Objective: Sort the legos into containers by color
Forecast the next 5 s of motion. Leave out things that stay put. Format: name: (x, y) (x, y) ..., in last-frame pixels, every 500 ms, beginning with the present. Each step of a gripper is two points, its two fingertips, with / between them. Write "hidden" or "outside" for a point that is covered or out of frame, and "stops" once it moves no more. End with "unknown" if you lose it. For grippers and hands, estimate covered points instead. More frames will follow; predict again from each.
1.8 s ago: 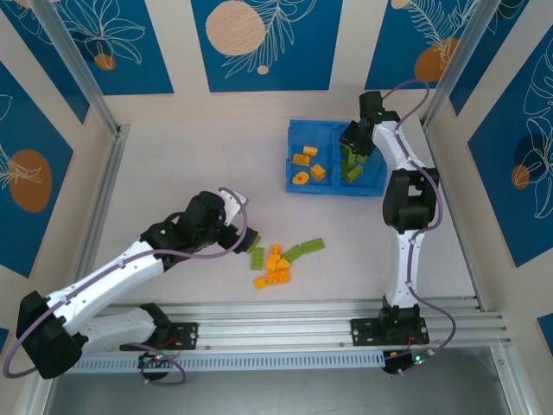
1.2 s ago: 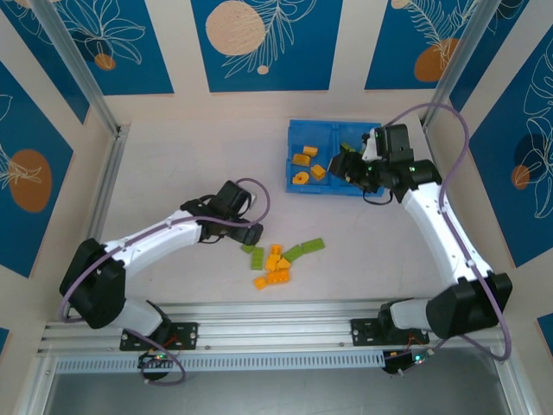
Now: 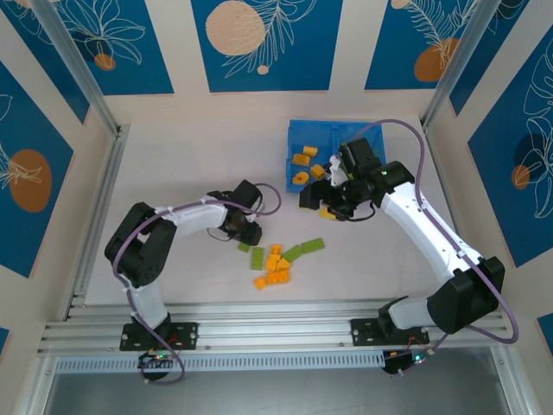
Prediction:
green lego brick: (247, 242) hidden hidden (354, 176) (364, 183) (364, 183) (364, 183) (364, 183) (364, 183) hidden hidden
small orange lego brick: (276, 250) (276, 250) (276, 250) (276, 250) (276, 250) (276, 250) (276, 250) (276, 250) (278, 251) hidden (308, 153)
robot's left gripper: (245, 237)/(254, 241) (258, 206)/(266, 209) (332, 144)/(339, 148) (360, 150)/(367, 156) (359, 142)/(370, 151) (303, 130)/(317, 149) (240, 205)/(247, 244) (236, 234)/(233, 270) (236, 234)/(234, 270) (244, 227)/(248, 263) (256, 203)/(274, 234)
robot's right gripper: (301, 206)/(319, 213) (308, 198)/(328, 205) (350, 195)/(371, 209) (362, 205)/(383, 220) (364, 208)/(385, 223) (340, 206)/(361, 216) (280, 235)/(303, 238) (272, 245)/(285, 247) (272, 254)/(284, 254) (287, 212)/(297, 213) (312, 144)/(321, 144)

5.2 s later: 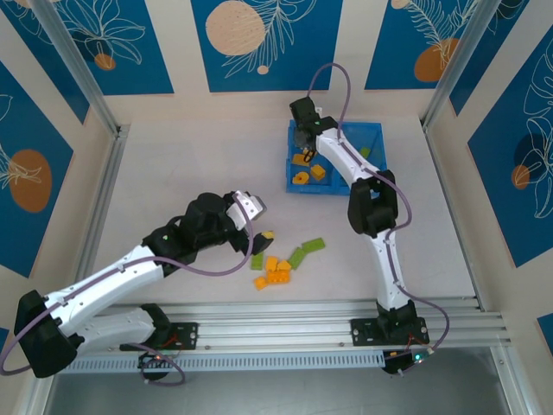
small orange lego brick: (308, 153) (314, 155) (319, 157) (323, 158) (323, 158) (323, 158) (323, 158) (323, 158) hidden (323, 158) (323, 158)
green lego brick: (313, 246) (313, 246) (313, 246) (314, 245) (319, 240) (324, 236) (372, 169) stops
robot's left gripper: (251, 204)/(271, 232) (245, 204)/(268, 230) (267, 209)/(287, 232) (309, 230)/(320, 246) (312, 243)/(318, 253) (323, 234)/(327, 242) (370, 164)/(376, 170) (365, 158)/(379, 170) (352, 136)/(374, 157) (280, 158)/(301, 194) (256, 218)/(262, 256)
robot's right gripper: (308, 139)/(316, 139) (309, 134)/(323, 134) (331, 165)/(352, 168) (358, 227)/(385, 241) (360, 232)/(387, 246) (363, 231)/(389, 246) (370, 228)/(394, 246) (371, 229)/(395, 247) (369, 230)/(392, 247) (326, 234)/(348, 248) (286, 246)/(309, 255)

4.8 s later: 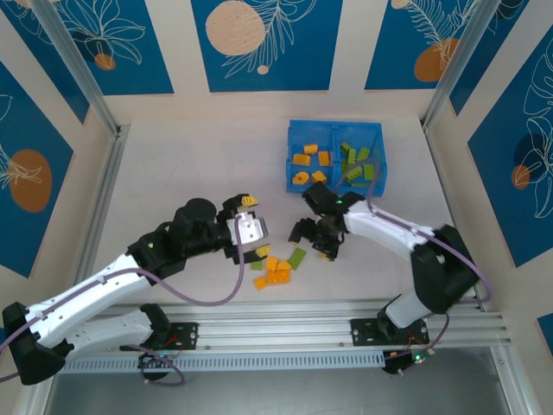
green lego brick: (296, 258) (296, 258) (324, 222) (351, 186) (364, 156) stops
robot's left gripper: (256, 204)/(268, 242) (256, 223)/(261, 260) (264, 228)/(267, 266) (264, 217)/(271, 255) (247, 204)/(267, 235) (222, 212)/(253, 224) (216, 215)/(248, 223) (232, 234)/(251, 260) (241, 243)/(253, 273) (241, 241)/(254, 271) (239, 224)/(258, 252)
robot's right gripper: (296, 243)/(320, 254) (291, 254)/(306, 260) (303, 247)/(311, 250) (348, 184)/(357, 187) (365, 145)/(374, 147) (359, 137)/(374, 141) (309, 201)/(325, 202) (280, 261)/(298, 253) (274, 269)/(289, 262) (284, 262)/(293, 258) (295, 178)/(305, 177)

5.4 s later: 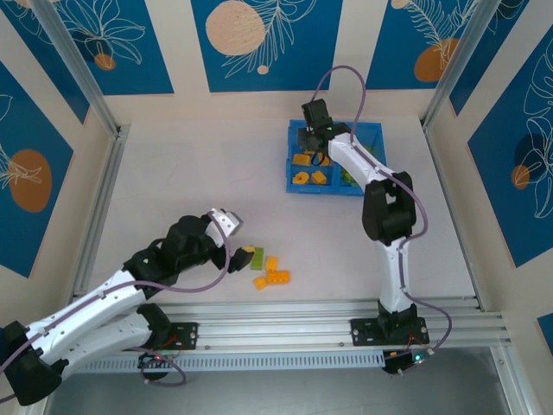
long orange lego brick: (277, 277) (277, 277) (277, 277) (277, 277) (283, 273) (296, 256) hidden (314, 154) stops
green lego brick: (257, 259) (257, 259) (257, 259) (257, 259) (257, 259) (257, 259) (257, 259) (257, 259) (257, 259) (257, 259) (278, 231)
robot's left gripper: (228, 223)/(252, 247) (224, 226)/(249, 246) (214, 225)/(242, 242) (214, 227)/(241, 244) (213, 226)/(241, 243) (218, 225)/(245, 244) (238, 220)/(261, 243) (225, 226)/(251, 245) (232, 233)/(259, 244) (246, 249)/(265, 251) (250, 251)/(259, 252)
robot's right gripper: (305, 140)/(315, 140) (308, 142)/(323, 143) (286, 224)/(305, 221) (270, 276)/(300, 273) (270, 279)/(292, 276) (288, 259)/(306, 260) (311, 167)/(328, 172) (301, 142)/(322, 145) (305, 133)/(330, 136) (310, 189)/(334, 192) (307, 210)/(328, 215)

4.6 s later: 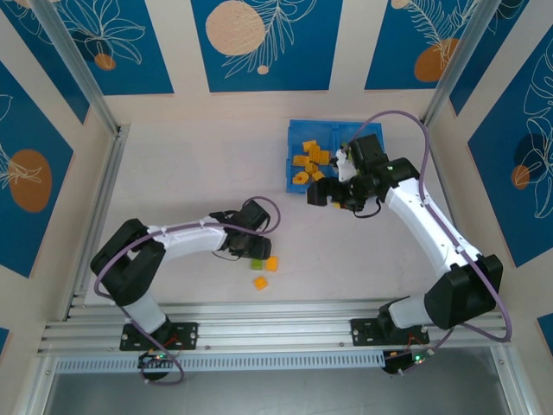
green lego brick: (257, 259) (283, 224) (308, 190) (343, 160) (351, 156) (352, 156) (352, 156) (352, 156) (352, 156) (352, 156) hidden
robot's left gripper: (248, 250)/(264, 252) (250, 250)/(259, 251) (297, 184)/(304, 186) (350, 144)/(357, 147) (346, 132)/(363, 138) (310, 114)/(329, 131) (242, 193)/(255, 225) (227, 237)/(231, 274) (230, 241)/(234, 278) (239, 234)/(246, 271) (243, 226)/(253, 263)
robot's right gripper: (310, 200)/(333, 204) (306, 209)/(328, 215) (332, 186)/(356, 194) (353, 194)/(379, 204) (355, 197)/(380, 208) (349, 203)/(373, 213) (297, 231)/(321, 236) (264, 259)/(290, 262) (271, 264)/(283, 264) (290, 229)/(300, 230) (309, 154)/(318, 155)

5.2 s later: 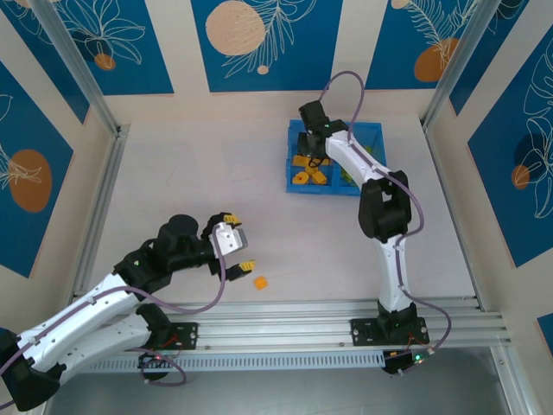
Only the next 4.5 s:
small orange lego brick: (260, 283) (260, 283) (260, 283) hidden hidden hidden hidden (322, 149) stops
robot's left gripper: (240, 224)/(253, 259) (233, 223)/(251, 254) (249, 249)/(260, 280) (259, 270)/(264, 297) (261, 274)/(264, 286) (265, 257)/(268, 269) (305, 164)/(312, 174) (315, 137)/(323, 146) (271, 143)/(287, 159) (189, 188)/(219, 199)
robot's right gripper: (305, 149)/(315, 151) (298, 134)/(312, 139) (305, 150)/(324, 154) (319, 190)/(340, 194) (319, 193)/(340, 196) (321, 192)/(343, 195) (324, 191)/(345, 197) (333, 199)/(354, 205) (349, 199)/(377, 208) (362, 202)/(390, 207)

